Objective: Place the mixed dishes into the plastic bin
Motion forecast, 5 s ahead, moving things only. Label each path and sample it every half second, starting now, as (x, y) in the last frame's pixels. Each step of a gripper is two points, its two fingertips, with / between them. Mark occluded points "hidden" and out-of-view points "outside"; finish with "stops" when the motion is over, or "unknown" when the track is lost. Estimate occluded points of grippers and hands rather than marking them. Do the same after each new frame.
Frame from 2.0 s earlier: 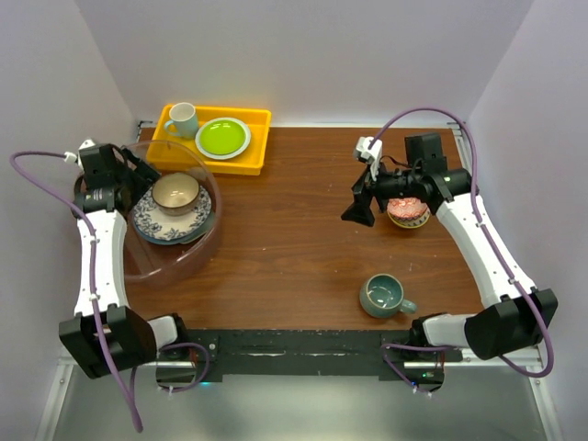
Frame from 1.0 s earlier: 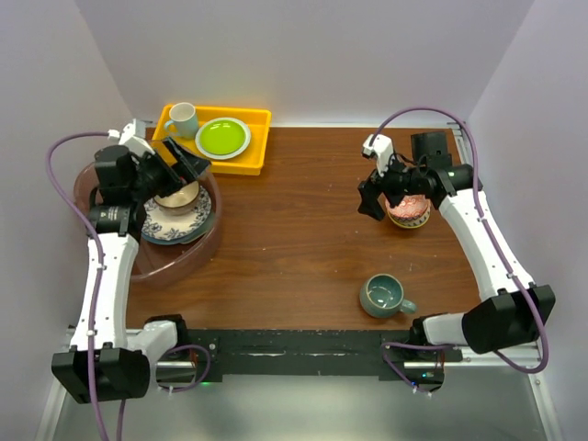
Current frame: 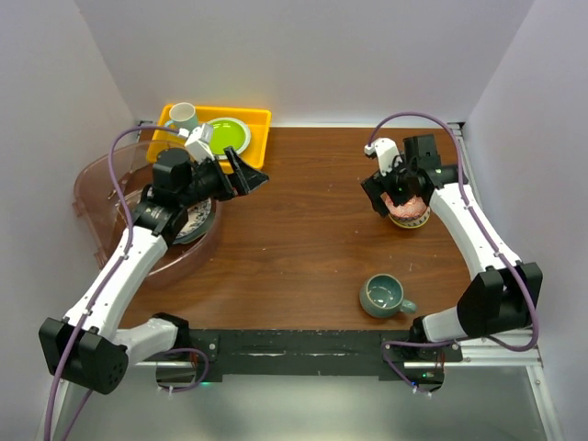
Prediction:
red patterned bowl: (407, 205) (407, 205) (407, 205) (407, 205) (407, 203) (408, 201) (408, 199) hidden (359, 199) (335, 213) (332, 214)
robot's left gripper: (245, 182)/(267, 177) (253, 184)/(275, 180) (253, 185)/(276, 180) (254, 185)/(277, 181) (254, 185)/(277, 181) (254, 185)/(277, 181) (254, 185)/(277, 181) (255, 185)/(277, 180) (257, 190)/(279, 182) (262, 199)/(287, 188) (270, 202)/(296, 193)
robot's right gripper: (375, 207)/(400, 188) (379, 208)/(404, 189) (382, 210)/(405, 190) (383, 219)/(402, 199) (391, 217)/(399, 207) (396, 213)/(397, 212) (396, 199)/(397, 199) (384, 194)/(384, 194) (349, 218)/(349, 217) (335, 232)/(335, 231) (331, 233)/(331, 232)

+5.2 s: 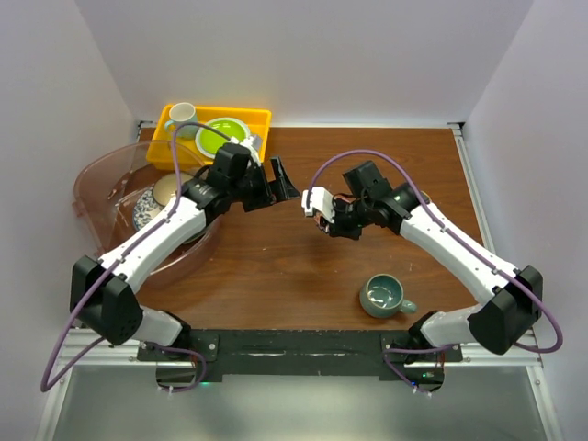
red patterned bowl: (332, 214) (330, 216) (326, 216) (323, 216) (307, 202) (288, 187) (262, 175) (229, 165) (199, 156) (182, 157) (175, 161)
robot's left gripper: (272, 203)/(299, 195) (284, 211)/(311, 206) (308, 221)/(318, 220) (311, 219)/(312, 219) (293, 204)/(294, 204) (270, 189)/(271, 189) (245, 176)/(246, 175) (212, 167)/(212, 167) (181, 163)/(182, 162) (163, 165)/(164, 165) (155, 170)/(155, 169)
robot's right gripper: (331, 233)/(331, 232) (327, 236)/(328, 235) (325, 234)/(326, 234) (321, 237)/(322, 229) (319, 232)/(322, 205) (334, 207)/(342, 178) (340, 203)/(351, 177) (340, 205)/(353, 181) stops

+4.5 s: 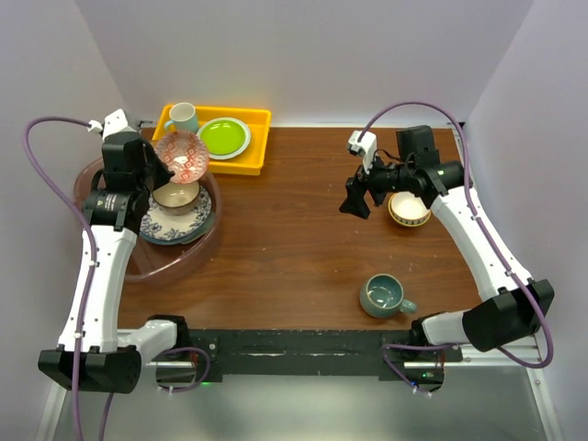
red patterned bowl: (181, 157) (174, 162) (171, 171) (175, 180) (178, 184) stops
robot's left gripper: (163, 166)/(164, 165) (154, 171)/(155, 170) (153, 185)/(154, 185) (159, 192)/(160, 191) (161, 195)/(163, 194) (151, 200)/(169, 187) (141, 185)/(168, 165) (156, 172)/(182, 156) (183, 166)/(208, 157) (210, 171)/(234, 164) (212, 174)/(235, 167)
robot's right gripper: (340, 208)/(353, 185) (340, 209)/(353, 185) (340, 210)/(353, 186) (340, 210)/(353, 187) (340, 210)/(353, 187) (341, 210)/(354, 187) (348, 206)/(364, 183) (367, 200)/(387, 180) (377, 205)/(398, 187) (387, 214)/(406, 198) (401, 221)/(412, 207)

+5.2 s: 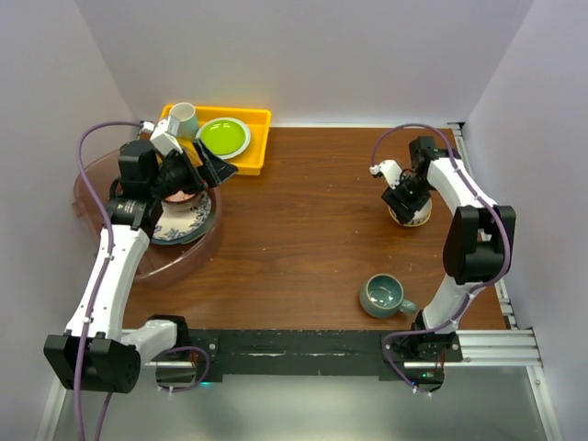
white bowl with dark stripes: (412, 206) (413, 203) (412, 195) (361, 209) (332, 221) (323, 226) (322, 227) (322, 227) (321, 225) (315, 220) (306, 208)
robot's left gripper: (213, 175)/(236, 168) (214, 175)/(236, 167) (220, 176)/(240, 167) (249, 188)/(269, 179) (271, 200)/(295, 188) (281, 210)/(307, 197) (285, 212)/(311, 201) (288, 216)/(314, 205) (302, 223)/(318, 218) (308, 225)/(309, 225) (298, 216)/(299, 216)
robot's right gripper: (402, 222)/(411, 212) (408, 218)/(408, 218) (406, 205)/(406, 205) (367, 212)/(367, 212) (335, 239)/(335, 238) (328, 242)/(328, 241) (327, 242)/(327, 242) (327, 242)/(327, 241) (327, 240)/(327, 239) (319, 237)/(319, 234) (319, 236)/(320, 210)

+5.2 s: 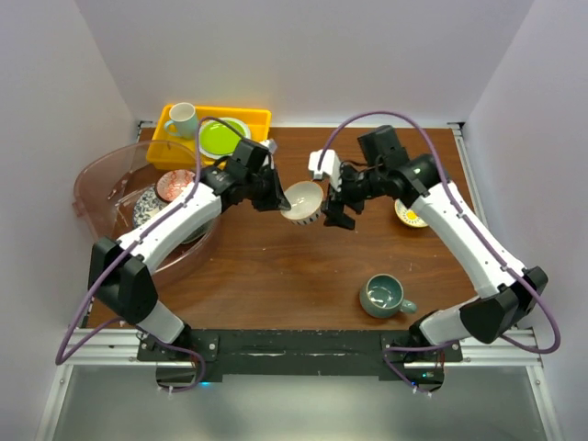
white bowl with dark stripes: (302, 203) (275, 185) (250, 173) (224, 162) (208, 159) (189, 158) (177, 165) (177, 175) (180, 182) stops
robot's left gripper: (288, 206)/(289, 206) (261, 190)/(262, 190) (234, 178)/(235, 178) (208, 168)/(209, 168) (192, 167)/(193, 166) (169, 164)/(169, 164) (158, 178)/(159, 178) (160, 186)/(161, 185) (163, 192)/(166, 190) (152, 193)/(173, 178) (143, 188)/(170, 169)
robot's right gripper: (325, 223)/(329, 192) (342, 199)/(352, 169) (345, 201)/(359, 176) (344, 205)/(358, 181) (344, 207)/(358, 183) (344, 208)/(358, 185) (344, 210)/(358, 187) stops

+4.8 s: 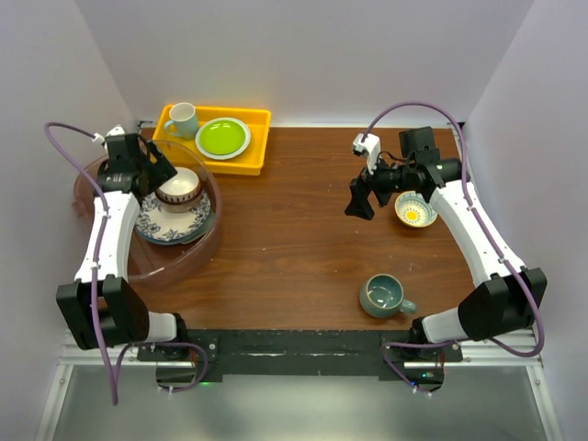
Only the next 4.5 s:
robot's left gripper: (145, 190)/(170, 172) (148, 181)/(175, 162) (162, 171)/(189, 156) (181, 168)/(207, 157) (211, 169)/(236, 163) (236, 174)/(261, 170) (253, 179)/(278, 175) (256, 181)/(282, 177) (255, 180)/(281, 177) (249, 179)/(276, 175)
robot's right gripper: (346, 211)/(360, 188) (355, 209)/(371, 187) (363, 212)/(381, 191) (369, 220)/(389, 201) (371, 226)/(391, 209) (372, 228)/(392, 211) (374, 231)/(394, 213) (376, 233)/(395, 214) (384, 224)/(404, 206) (398, 225)/(407, 216)

